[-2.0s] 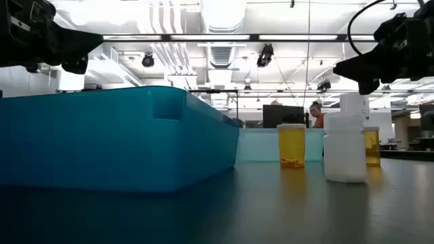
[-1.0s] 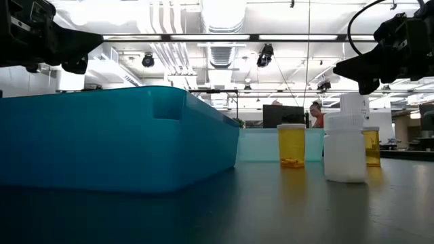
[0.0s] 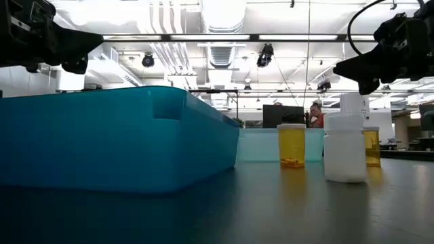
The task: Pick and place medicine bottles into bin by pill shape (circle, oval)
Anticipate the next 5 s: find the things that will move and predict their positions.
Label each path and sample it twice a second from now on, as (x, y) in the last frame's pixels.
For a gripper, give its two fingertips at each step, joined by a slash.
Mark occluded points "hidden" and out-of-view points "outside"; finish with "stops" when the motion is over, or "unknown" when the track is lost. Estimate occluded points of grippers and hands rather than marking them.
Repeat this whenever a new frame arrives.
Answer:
left gripper: (103, 37)/(103, 41) (103, 37)/(103, 41) (103, 37)/(103, 41) (103, 37)/(103, 41) (103, 37)/(103, 41) outside outside outside outside outside (128, 19)/(129, 22)
right gripper: (336, 64)/(333, 70) (336, 64)/(333, 70) (336, 64)/(333, 70) (336, 64)/(333, 70) (336, 64)/(333, 70) (335, 63)/(332, 69) (333, 61)/(332, 68) (332, 58)/(331, 66) (333, 49)/(331, 57) (335, 33)/(333, 42) (331, 11)/(328, 20)

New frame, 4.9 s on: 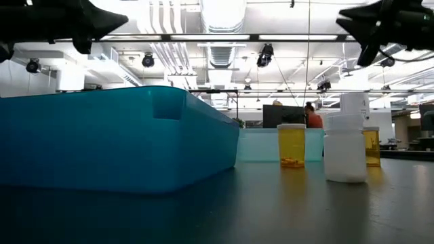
amber pill bottle with white cap: (292, 146) (292, 146) (292, 146) (292, 146) (292, 146) (292, 146) (291, 146) (290, 145) (278, 100) (221, 79) (202, 105)
left gripper: (127, 17)/(128, 20) (134, 27)/(134, 31) (137, 33)/(138, 36) (140, 38)/(140, 42) stops
right gripper: (339, 12)/(336, 21) (298, 6)/(297, 16) (266, 26)/(269, 35) (286, 69)/(295, 73) (283, 97)/(302, 101) (278, 122)/(307, 123) (279, 133)/(306, 132) (279, 133)/(302, 131) (268, 86)/(289, 84) (213, 63)/(234, 67) (195, 88)/(213, 92)

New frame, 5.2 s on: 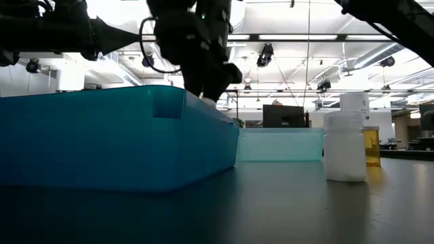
left gripper: (139, 37)/(139, 40) (139, 37)/(139, 40) (139, 37)/(139, 40) (139, 37)/(139, 40) (139, 37)/(139, 40) (140, 39)/(140, 43) (146, 55)/(145, 59) (153, 81)/(149, 85) (141, 105)/(127, 108) (132, 126)/(109, 128) (131, 131)/(114, 133)
right gripper: (192, 102)/(210, 106) (195, 118)/(211, 120) (189, 89)/(203, 94) (183, 66)/(195, 73) (182, 69)/(191, 74) (206, 67)/(210, 72) (235, 39)/(234, 46) (268, 45)/(268, 50) (275, 26)/(275, 33) (280, 12)/(280, 21) (280, 16)/(280, 25)

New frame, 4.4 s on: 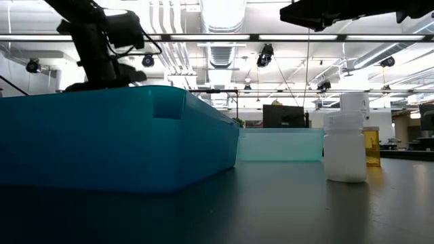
clear greenish pill vial: hidden hidden hidden hidden (212, 51) (222, 52) (225, 51) (226, 54) (226, 56) hidden hidden
left gripper: (132, 125)/(108, 127) (131, 130)/(113, 132) (131, 136)/(118, 137) (148, 117)/(139, 120) (191, 62)/(185, 69) (219, 42)/(214, 50) (221, 40)/(216, 48) (219, 40)/(214, 49) (203, 40)/(200, 51) (182, 52)/(179, 59) (181, 54)/(178, 60)
right gripper: (280, 11)/(280, 20) (280, 15)/(280, 24) (280, 20)/(280, 28) (271, 25)/(271, 33) (249, 30)/(250, 40) (225, 50)/(229, 58) (216, 60)/(220, 66) (217, 61)/(221, 66) (234, 88)/(238, 90) (267, 140)/(272, 142) (263, 150)/(271, 152)

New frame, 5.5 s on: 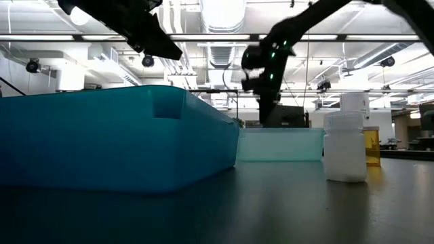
left gripper: (182, 52)/(179, 59) (183, 52)/(179, 60) (185, 61)/(177, 69) (177, 97)/(157, 101) (174, 112)/(155, 115) (172, 120)/(157, 123) (170, 129)/(159, 131) (216, 0)/(212, 4) outside outside outside
right gripper: (260, 123)/(265, 125) (260, 97)/(263, 100) (264, 65)/(266, 69) (268, 57)/(270, 61) (267, 63)/(270, 67) (265, 71)/(267, 75) (263, 79)/(265, 83) stops

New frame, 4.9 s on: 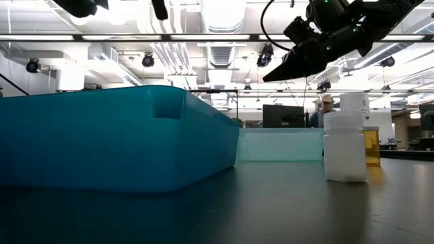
small white medicine bottle: hidden (196, 59) (217, 62) (218, 62) (221, 57) (236, 37) (245, 26) (243, 27) stops
left gripper: outside (200, 52)/(192, 62) (219, 54)/(211, 64) (220, 53)/(212, 63) (222, 48)/(213, 58) (224, 25)/(220, 38) (231, 12)/(228, 27) (238, 13)/(235, 28) (243, 17)/(239, 29) (251, 24)/(245, 30) (251, 25)/(246, 30)
right gripper: (262, 79)/(264, 81) (260, 71)/(261, 75) (233, 54)/(233, 63) (216, 73)/(218, 81) (217, 68)/(219, 76) (227, 46)/(228, 54) (232, 33)/(232, 42) (230, 34)/(229, 43) stops

